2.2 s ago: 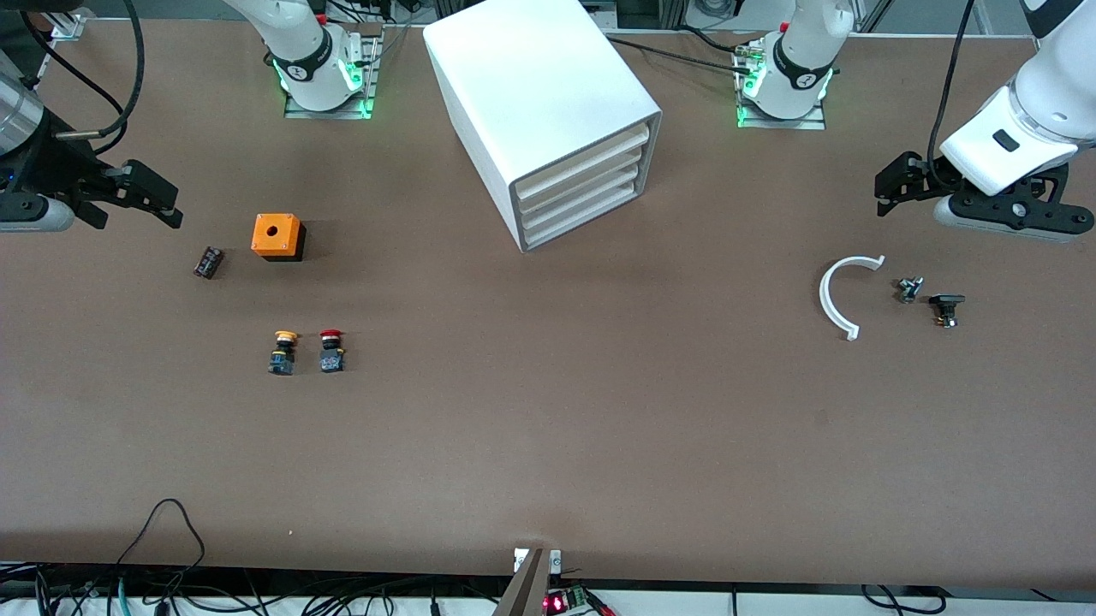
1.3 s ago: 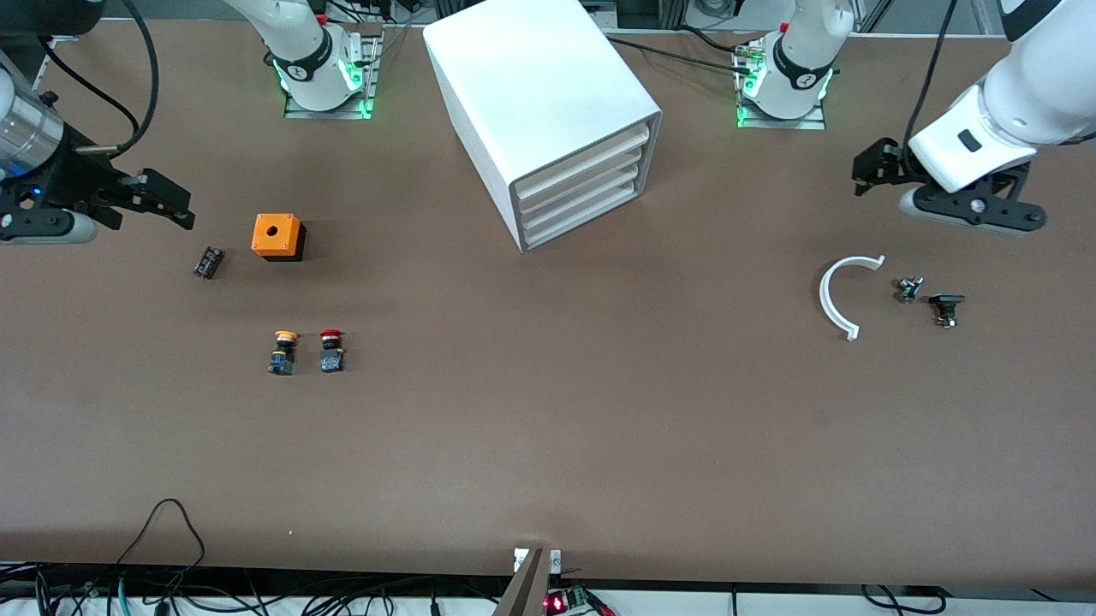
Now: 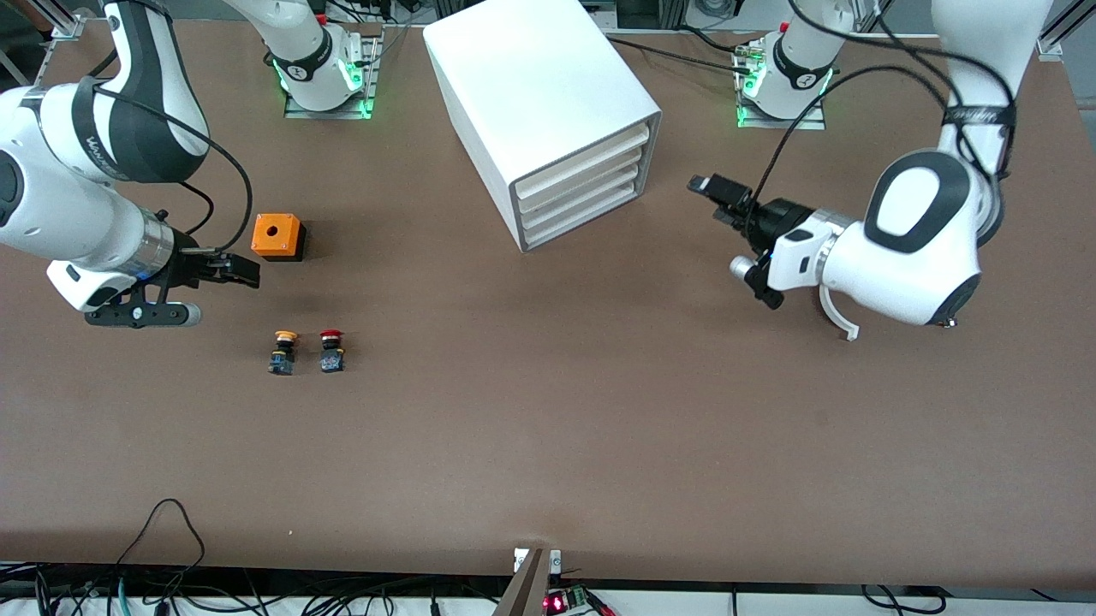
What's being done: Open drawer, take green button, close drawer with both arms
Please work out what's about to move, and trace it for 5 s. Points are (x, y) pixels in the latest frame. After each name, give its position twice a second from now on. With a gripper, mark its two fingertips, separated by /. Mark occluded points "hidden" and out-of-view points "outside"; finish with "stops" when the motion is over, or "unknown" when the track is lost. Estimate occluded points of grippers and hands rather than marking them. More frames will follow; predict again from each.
white bottom drawer: (550, 163) (550, 163) (550, 163) (550, 163) (550, 163) (550, 163) (560, 176) (572, 191) (583, 206) stops
robot's left gripper: (690, 183)/(713, 210) (645, 194)/(653, 222) (637, 179)/(640, 202) (631, 178)/(632, 193) (602, 180)/(606, 194) (599, 185)/(600, 189) (611, 211)/(612, 215) (634, 244)/(635, 248) (643, 246)/(648, 265) (699, 237)/(709, 264) (753, 232)/(784, 253)
robot's right gripper: (198, 283)/(254, 283) (233, 284)/(287, 288) (274, 280)/(326, 289) (309, 275)/(361, 288) (333, 274)/(384, 290) (357, 279)/(408, 299) (384, 283)/(432, 309) (452, 283)/(495, 316) (514, 277)/(550, 313) (547, 257)/(580, 292) (555, 248)/(588, 280)

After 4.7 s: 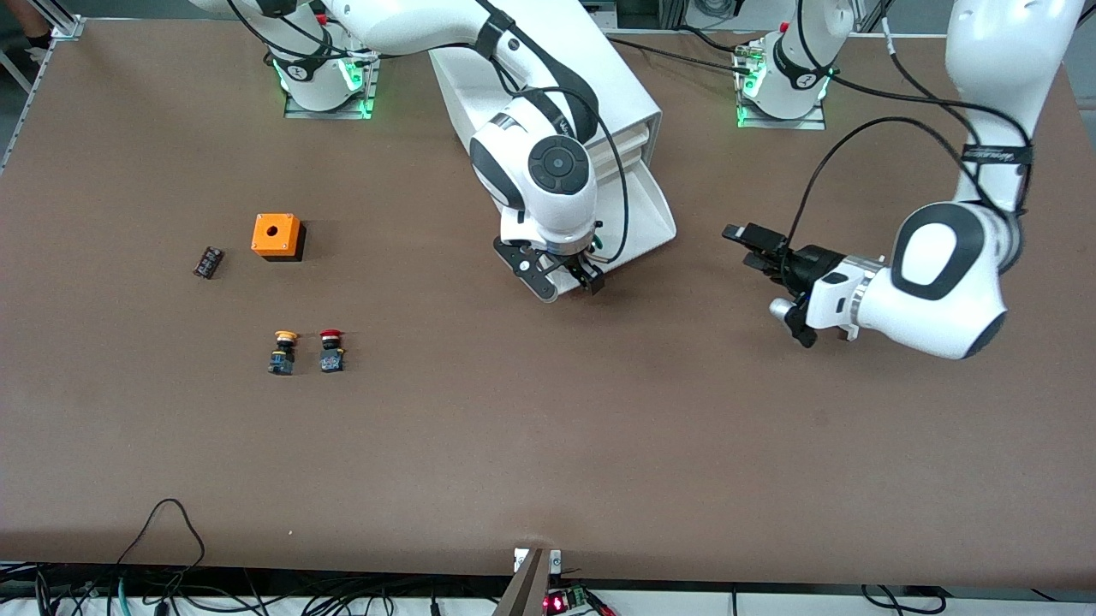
white bottom drawer: (584, 207) (584, 207) (584, 207) (584, 207) (584, 207) (584, 207) (584, 207) (584, 207) (583, 206) (567, 183) (553, 166)
green push button: (581, 252) (581, 252) (581, 252) (581, 255) (536, 283) (454, 322) (403, 331) (387, 341) stops
robot's left gripper: (724, 231)/(743, 257) (773, 235)/(811, 253) (808, 229)/(858, 245) (824, 220)/(874, 234) (806, 229)/(857, 242) (753, 280)/(801, 288) (679, 300)/(728, 294) (634, 306)/(675, 290) (599, 281)/(639, 265) (579, 254)/(619, 239) (563, 227)/(603, 213)
robot's right gripper: (551, 252)/(584, 287) (557, 249)/(589, 279) (568, 258)/(580, 269) (567, 264)/(579, 275) (511, 287)/(526, 296) (428, 328)/(446, 332) (386, 347)/(404, 345) (369, 358)/(386, 356) (369, 355)/(387, 352) (337, 358)/(380, 354) (276, 354)/(327, 352)

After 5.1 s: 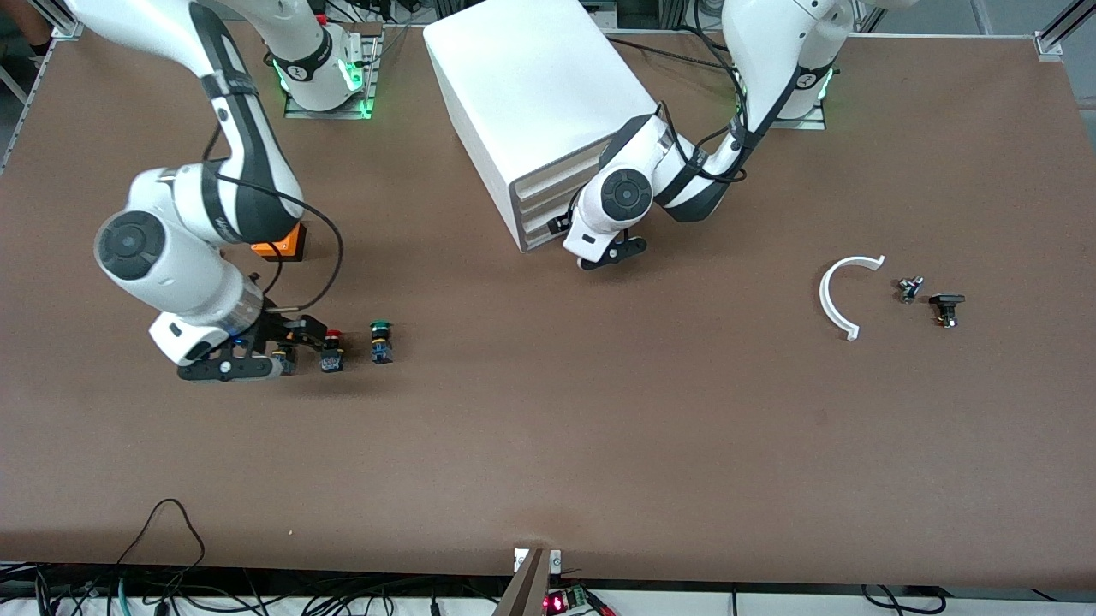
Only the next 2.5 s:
robot's left gripper: (560, 224)/(600, 210) (557, 219)/(597, 206) (571, 225)/(614, 211) (605, 260)/(651, 252) (673, 282)/(727, 279) (782, 271)/(845, 282)
robot's right gripper: (264, 349)/(317, 347) (191, 309)/(249, 308) (139, 249)/(205, 246) (122, 239)/(190, 242) (108, 236)/(180, 238) (87, 212)/(162, 214)

